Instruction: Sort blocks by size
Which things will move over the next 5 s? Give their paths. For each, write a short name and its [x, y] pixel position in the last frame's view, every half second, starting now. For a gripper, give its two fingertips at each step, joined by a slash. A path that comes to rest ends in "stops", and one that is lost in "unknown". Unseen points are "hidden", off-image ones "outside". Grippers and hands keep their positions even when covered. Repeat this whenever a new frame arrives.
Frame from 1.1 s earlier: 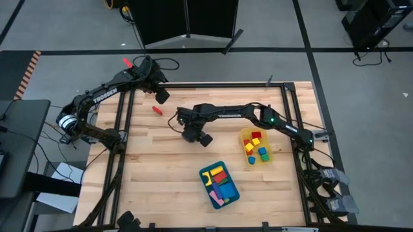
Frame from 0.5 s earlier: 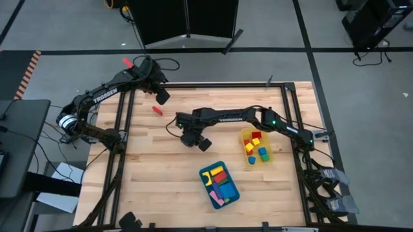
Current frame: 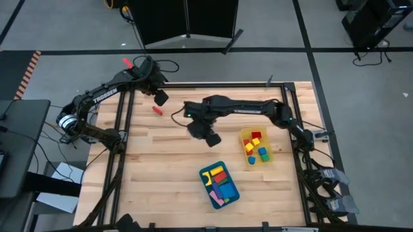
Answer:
red rectangular block: [157, 110] hidden hidden hidden hidden hidden hidden [200, 150] [208, 164] [213, 174] [213, 174]
robot's left gripper: [158, 89]/[164, 95] [149, 98]/[156, 105] [155, 104]/[160, 112] [159, 103]/[159, 113] [159, 104]/[157, 113] [158, 109]/[156, 117] [167, 112]/[167, 115] [198, 143]/[197, 145] [213, 171]/[212, 173] [218, 174]/[215, 184] [202, 148]/[201, 154]
robot's right gripper: [200, 140]/[196, 135] [232, 143]/[231, 137] [252, 146]/[253, 141] [253, 142]/[256, 134] [242, 142]/[246, 131] [242, 142]/[245, 131] [237, 139]/[240, 129] [240, 124]/[247, 115] [237, 128]/[244, 120] [236, 134]/[242, 126] [238, 148]/[240, 143]

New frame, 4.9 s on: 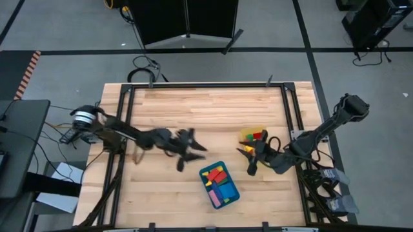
robot's left gripper: [211, 154]/[208, 163] [180, 134]/[180, 134] [169, 127]/[169, 127] [166, 131]/[166, 131] [166, 132]/[166, 132] [161, 133]/[161, 133] stops
robot's right gripper: [236, 148]/[239, 142] [250, 140]/[250, 140] [256, 137]/[256, 137] [259, 132]/[259, 132] [258, 133]/[258, 133] [255, 140]/[255, 139] stops

